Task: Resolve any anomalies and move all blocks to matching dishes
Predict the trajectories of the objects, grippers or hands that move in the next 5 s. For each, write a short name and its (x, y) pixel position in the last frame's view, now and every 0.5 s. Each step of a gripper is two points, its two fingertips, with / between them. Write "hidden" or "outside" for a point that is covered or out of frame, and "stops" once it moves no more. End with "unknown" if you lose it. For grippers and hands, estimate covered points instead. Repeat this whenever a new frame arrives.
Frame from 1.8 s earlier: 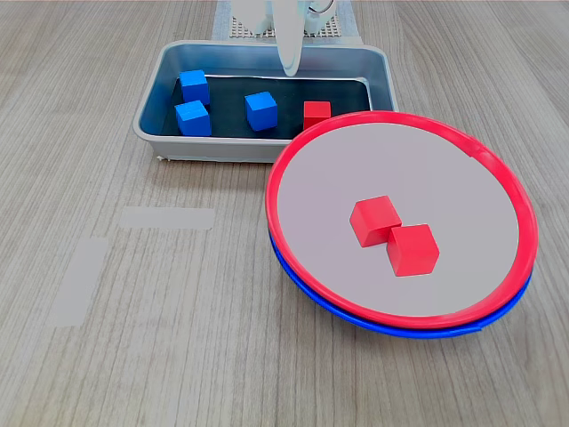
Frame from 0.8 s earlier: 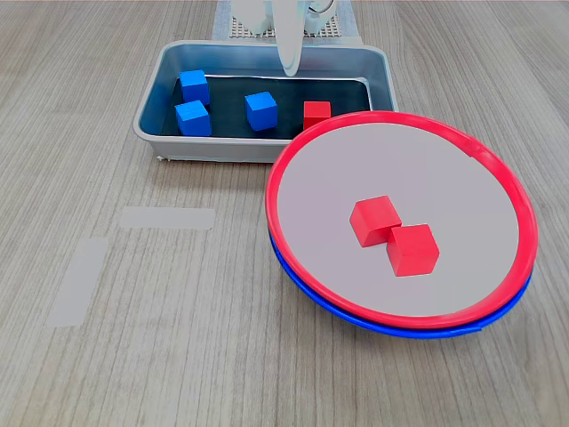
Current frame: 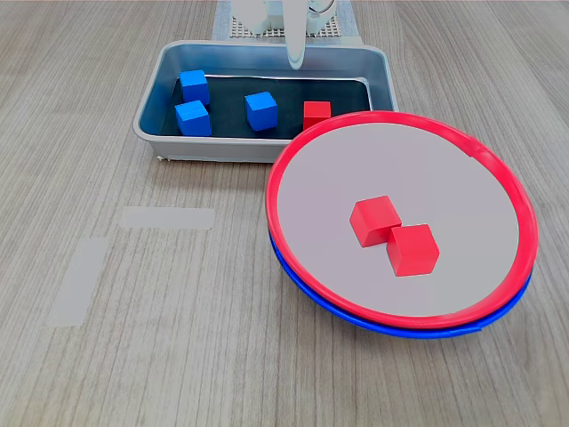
red-rimmed dish: (402, 220) (402, 220) (404, 220) (411, 221) (418, 212) (427, 191) (371, 196) (357, 187) (252, 144) (175, 142) (141, 205)
red block: (375, 221) (375, 221) (376, 221) (382, 223) (389, 214) (406, 202) (362, 215) (351, 208) (263, 174) (196, 175) (159, 229)
red block: (413, 250) (413, 250) (414, 251) (421, 254) (430, 245) (448, 229) (392, 246) (381, 240) (284, 208) (208, 210) (164, 264)
white gripper: (296, 68)/(296, 61) (321, 93)/(339, 93) (342, 116)/(376, 123) (350, 126)/(386, 141) (350, 115)/(379, 131) (341, 91)/(365, 101) (311, 85)/(330, 98) (296, 77)/(313, 92) (222, 32)/(236, 48) (174, 31)/(181, 48) (165, 98)/(161, 115)

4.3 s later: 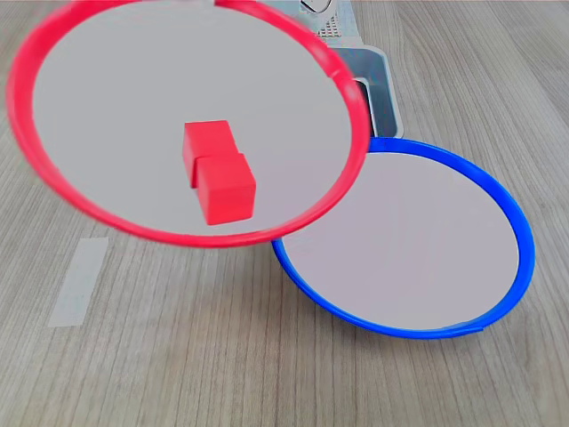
red-rimmed dish: (188, 117) (154, 180) (120, 242) (131, 249) (138, 219) (144, 200) (135, 248) stops
red block: (211, 154) (174, 207) (137, 261) (148, 268) (158, 242) (165, 219) (159, 258) stops
red block: (226, 189) (182, 242) (138, 296) (143, 302) (149, 270) (164, 247) (160, 292) stops
white gripper: (178, 4)/(189, 21) (169, 71)/(169, 88) (160, 138)/(149, 155) (182, 147)/(175, 167) (188, 139)/(185, 154) (176, 113)/(173, 127) (174, 160)/(167, 181) (183, 137)/(199, 148) (220, 73)/(248, 87) (253, 91)/(276, 116) (256, 100)/(272, 123)

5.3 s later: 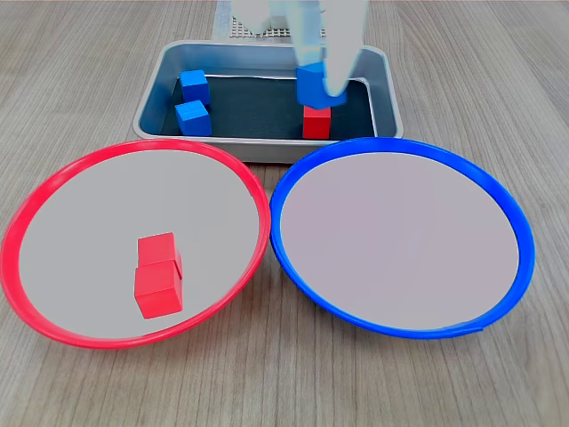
red block: (160, 258) (160, 258) (160, 258) (160, 258) (157, 258) (149, 259) (140, 260) stops
red block: (317, 120) (317, 120) (317, 120) (317, 120) (294, 142) (239, 195) (184, 249) stops
blue block: (321, 85) (373, 202) (404, 273) stops
blue block: (193, 120) (193, 120) (193, 120) (193, 120) (193, 120) (193, 120) (193, 120) (193, 120) (193, 120) (206, 112) (317, 71)
white gripper: (311, 74)/(334, 96) (315, 79)/(345, 95) (288, 89)/(329, 98) (284, 108)/(328, 115) (272, 131)/(316, 139) (225, 160)/(266, 172) (177, 189)/(216, 205) (181, 127)/(208, 147) (185, 97)/(206, 122) (200, 100)/(222, 130) (306, 61)/(337, 93)

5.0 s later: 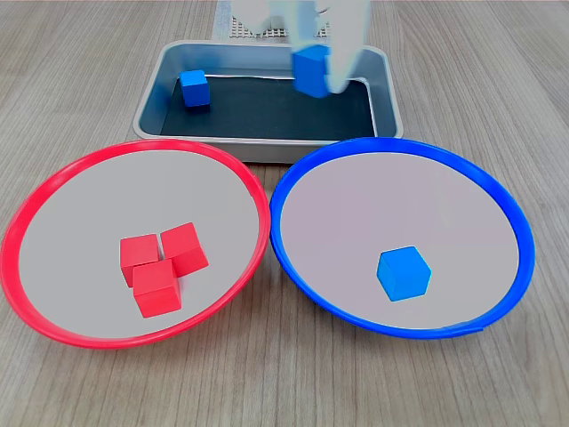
blue block: (317, 71) (420, 223) (406, 235) (397, 242) stops
blue block: (195, 88) (195, 88) (195, 88) (195, 88) (194, 89) (242, 104) (363, 140) (371, 201) (350, 237) (355, 239) (355, 239)
white gripper: (306, 61)/(337, 93) (389, 169)/(442, 192) (263, 97)/(291, 112) (187, 57)/(203, 71) (187, 70)/(208, 94) (236, 95)/(261, 123) (350, 131)/(388, 159) (365, 169)/(416, 202) outside (272, 44)/(273, 49) (283, 66)/(282, 60)

